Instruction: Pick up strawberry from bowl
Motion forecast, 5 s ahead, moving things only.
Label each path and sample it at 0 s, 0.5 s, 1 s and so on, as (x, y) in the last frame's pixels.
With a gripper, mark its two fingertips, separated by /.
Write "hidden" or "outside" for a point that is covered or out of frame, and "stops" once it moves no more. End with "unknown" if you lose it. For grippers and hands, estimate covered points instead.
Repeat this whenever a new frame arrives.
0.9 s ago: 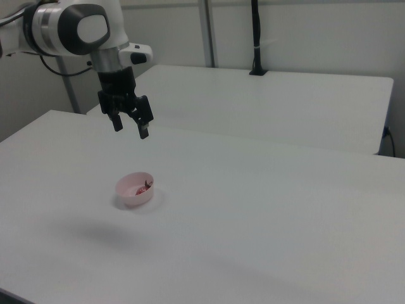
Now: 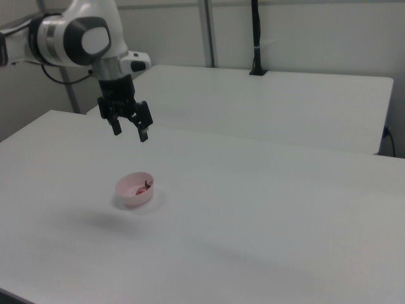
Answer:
red strawberry: (142, 191) (142, 191) (142, 191) (140, 191) (139, 191) (138, 191) (137, 190) (135, 190) (133, 190) (134, 186) (143, 172)
gripper: (144, 140)/(120, 135) (146, 164)/(124, 159) (147, 180)/(127, 176) (149, 188)/(129, 184) (150, 193)/(132, 190) (146, 192)/(134, 190) (146, 178)/(134, 176) (145, 180)/(133, 178) (143, 195)/(131, 193) (142, 196)/(132, 195) (146, 178)/(136, 177)

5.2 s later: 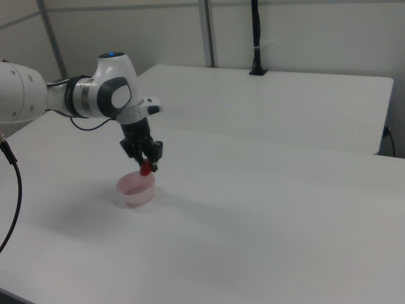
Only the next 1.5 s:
red strawberry: (146, 167) (166, 178) (187, 189) (199, 196)
gripper: (156, 171)/(146, 169) (194, 190)/(183, 188) (208, 196)/(189, 193) (175, 155)/(150, 151)

